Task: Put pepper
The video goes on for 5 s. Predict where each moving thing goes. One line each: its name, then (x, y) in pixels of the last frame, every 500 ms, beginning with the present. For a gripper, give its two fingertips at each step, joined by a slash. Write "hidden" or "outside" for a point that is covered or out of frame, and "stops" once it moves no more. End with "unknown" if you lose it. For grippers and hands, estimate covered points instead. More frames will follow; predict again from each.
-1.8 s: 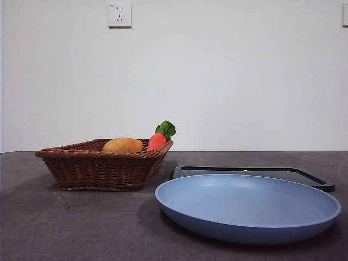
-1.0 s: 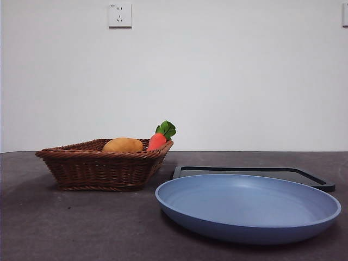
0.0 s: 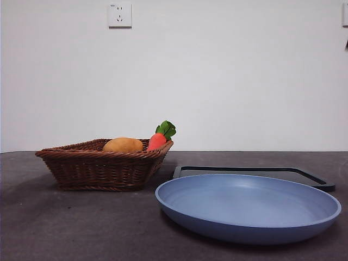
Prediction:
blue plate: (248, 208) (248, 208) (247, 208) (242, 182) (258, 110) (274, 58) (275, 56) (275, 57) (275, 57) (271, 61) (249, 111)
green pepper: hidden hidden hidden hidden hidden hidden hidden hidden hidden (111, 130) (166, 129)
left gripper: outside outside outside outside outside (80, 123)/(112, 118) (87, 161)/(119, 161) (88, 170)/(109, 170) (90, 171)/(101, 172) (89, 134)/(105, 136) (141, 134)/(158, 136)
right gripper: outside (291, 189)/(323, 195) (300, 197)/(315, 200) (299, 174)/(304, 176) (321, 105)/(326, 108) (345, 56)/(347, 60) (345, 55)/(347, 59) (345, 55)/(347, 59) (345, 55)/(347, 59) (341, 61)/(345, 64) (313, 111)/(318, 113)

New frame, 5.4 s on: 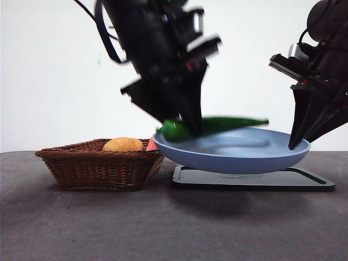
blue plate: (232, 150) (233, 152) (241, 147) (248, 145) (246, 165) (251, 169) stops
green pepper: (209, 127) (217, 143) (227, 139) (239, 140) (240, 160) (245, 164) stops
left gripper: (181, 134)/(198, 136) (185, 145)/(207, 152) (185, 132)/(211, 128) outside outside outside outside outside outside outside outside
right gripper: (291, 149)/(296, 151) (294, 151)/(299, 152) (299, 146)/(304, 147) (299, 145)/(304, 147) (292, 163)/(299, 166) (292, 167)/(309, 173) outside outside outside outside outside

